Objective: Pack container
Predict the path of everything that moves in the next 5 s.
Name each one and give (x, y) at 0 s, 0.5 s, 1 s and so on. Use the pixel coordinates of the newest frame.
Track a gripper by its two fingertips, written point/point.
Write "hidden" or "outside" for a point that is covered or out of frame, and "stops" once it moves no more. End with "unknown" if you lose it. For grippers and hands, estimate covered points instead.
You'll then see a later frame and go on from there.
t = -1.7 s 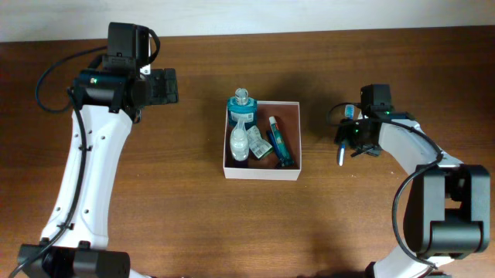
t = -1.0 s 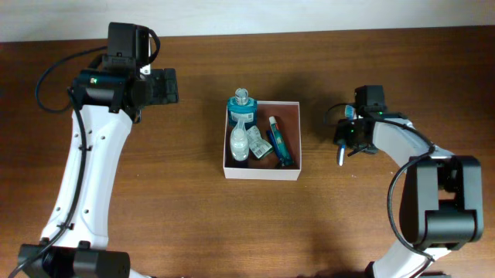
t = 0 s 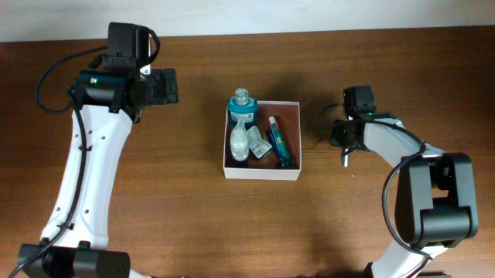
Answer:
blue and white toothbrush: (346, 137) (347, 139) (347, 140) (347, 140) (347, 140) (347, 140) (347, 140) (346, 140) (349, 138) (351, 130) (333, 125)
robot's right gripper: (345, 139)/(346, 139) (347, 145)/(347, 145) (330, 118)/(330, 118) (340, 120)/(353, 122) (344, 132)/(356, 134) (341, 133)/(352, 135) (343, 134)/(349, 135) (346, 136)/(346, 136) (347, 137)/(347, 137) (357, 125)/(357, 125) (330, 120)/(330, 120)

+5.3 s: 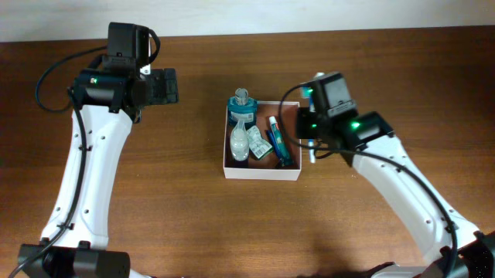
blue and white toothbrush: (310, 124) (285, 119) (282, 129) (282, 137) (283, 139) (284, 140) (286, 141) stops
robot's right gripper: (304, 118)/(304, 118) (283, 114)/(283, 114) (279, 119)/(279, 119) (281, 129)/(281, 129) (282, 131)/(282, 131) (280, 136)/(281, 136) (276, 136)/(286, 137) (297, 140)/(297, 140) (290, 174)/(290, 174) (289, 180)/(289, 180) (292, 175)/(292, 175)

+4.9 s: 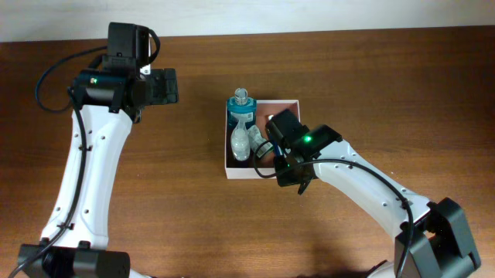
robot's right gripper: (292, 175)/(292, 175) (302, 175)/(303, 175) (375, 212)/(375, 212) (361, 231)/(401, 215) (361, 230)/(402, 213) (383, 204)/(430, 188) (372, 174)/(418, 164) (353, 161)/(396, 153) (335, 168)/(377, 157) (332, 174)/(372, 164) (332, 174)/(372, 164)

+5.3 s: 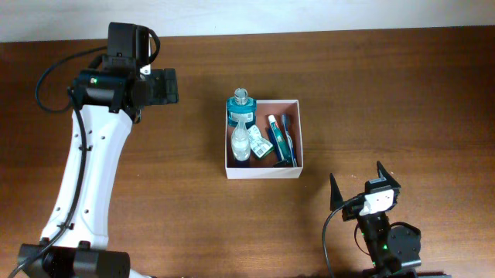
robot's left gripper: (124, 90)/(168, 87) (118, 88)/(164, 84) (6, 149)/(82, 136) outside outside (56, 243)/(114, 230) (84, 186)/(135, 178) (117, 169)/(161, 167) (117, 175)/(158, 169) (122, 180)/(162, 174) (122, 180)/(162, 174)

